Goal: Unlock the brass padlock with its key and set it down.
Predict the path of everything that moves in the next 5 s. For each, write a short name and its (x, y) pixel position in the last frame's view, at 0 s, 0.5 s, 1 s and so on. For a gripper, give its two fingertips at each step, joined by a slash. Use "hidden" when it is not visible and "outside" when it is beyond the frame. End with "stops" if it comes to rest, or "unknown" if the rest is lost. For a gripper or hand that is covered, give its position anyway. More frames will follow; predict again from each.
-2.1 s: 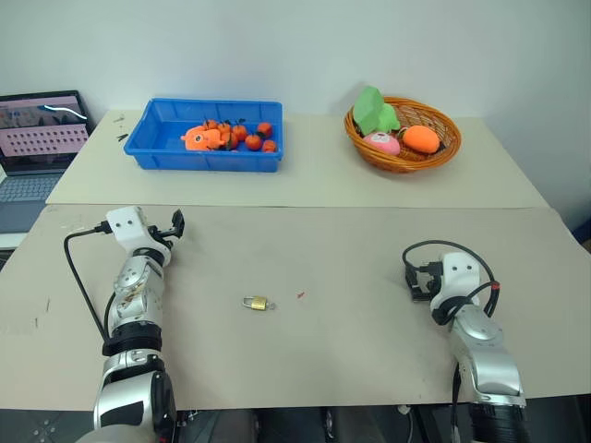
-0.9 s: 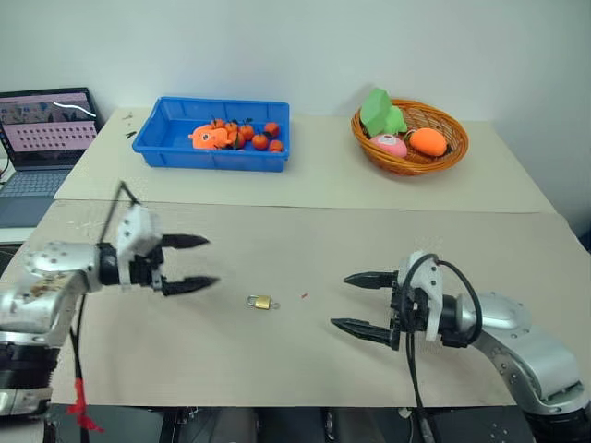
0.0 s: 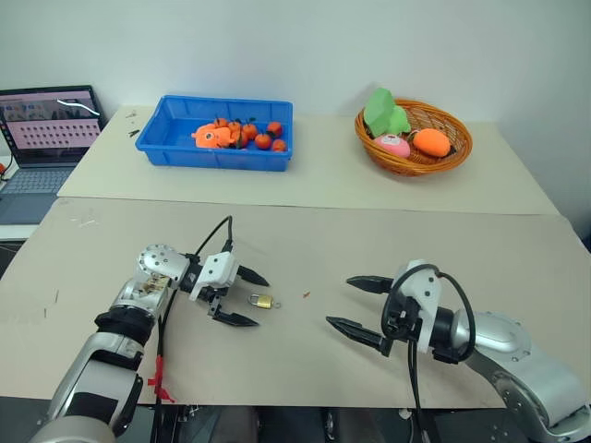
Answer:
brass padlock: (261, 301) (265, 300) (265, 301) (267, 285) (270, 229) (272, 239) (268, 258) (272, 256) (272, 254) (272, 252) (270, 248)
small silver key: (276, 305) (280, 305) (280, 306) (281, 290) (287, 229) (289, 241) (285, 262) (288, 259) (290, 255) (290, 254) (287, 250)
left gripper: (270, 285)/(260, 324) (275, 287)/(266, 321) (276, 298)/(273, 311) (278, 281)/(276, 295) (280, 222)/(282, 238) (282, 232)/(284, 249) (279, 253)/(279, 269) (283, 250)/(284, 267) (283, 247)/(284, 265) (283, 245)/(284, 262) (280, 241)/(282, 258)
right gripper: (325, 317)/(346, 281) (328, 312)/(349, 276) (329, 310)/(351, 274) (333, 295)/(354, 258) (333, 245)/(345, 205) (302, 263)/(296, 235) (295, 262)/(288, 235) (290, 265)/(284, 241) (292, 256)/(290, 247) (292, 254)/(291, 249) (288, 251)/(288, 246)

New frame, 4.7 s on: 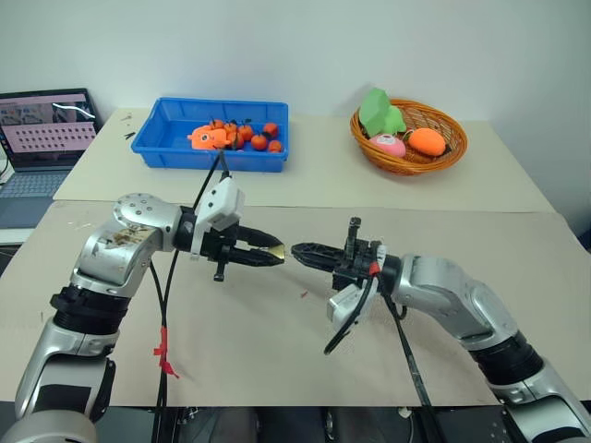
left gripper: (283, 244)/(284, 261) (279, 239)/(281, 256) (280, 240)/(282, 256) (281, 240)/(283, 257) (282, 240)/(284, 258) (282, 238)/(283, 256) (283, 237)/(283, 255) (283, 231)/(284, 265) (279, 229)/(281, 264) (271, 229)/(272, 251) (264, 229)/(264, 238)
right gripper: (292, 253)/(291, 248) (285, 250)/(286, 245) (282, 252)/(285, 228) (275, 260)/(274, 236) (273, 261)/(269, 239) (274, 255)/(270, 239) (273, 251)/(271, 241) (272, 252)/(271, 243) (271, 253)/(271, 245) (273, 255)/(273, 247) (275, 257)/(275, 249)

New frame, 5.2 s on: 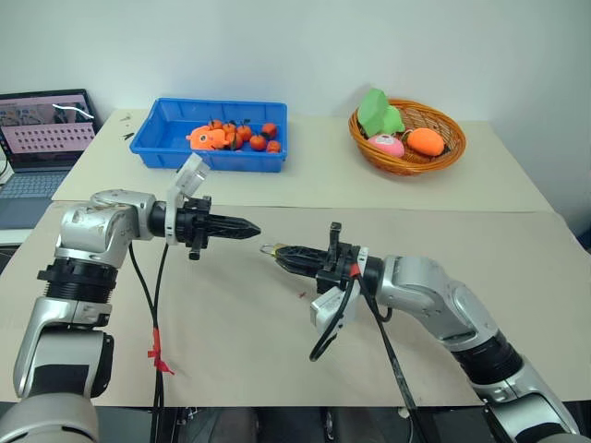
brass padlock: (273, 250) (271, 245) (269, 241) (266, 236) (263, 231) (265, 233) (271, 242) (277, 251) (277, 276) (276, 289) (277, 298)
small silver key: (292, 255) (289, 249) (287, 244) (285, 239) (283, 233) (286, 235) (291, 245) (295, 255) (295, 278) (293, 291) (294, 300)
left gripper: (260, 229)/(260, 233) (264, 233)/(264, 238) (266, 235)/(266, 239) (267, 233)/(267, 238) (268, 232)/(268, 237) (264, 234)/(263, 239) (253, 241)/(252, 245) (242, 248)/(241, 252) (235, 271)/(233, 275) (237, 288)/(236, 291) (240, 295)/(238, 299)
right gripper: (275, 258)/(276, 250) (273, 253)/(273, 245) (270, 249)/(271, 239) (268, 242)/(268, 233) (265, 236)/(266, 227) (269, 237)/(270, 228) (276, 247)/(277, 238) (282, 257)/(284, 248) (280, 280)/(281, 273) (277, 293)/(278, 286) (280, 305)/(281, 286)

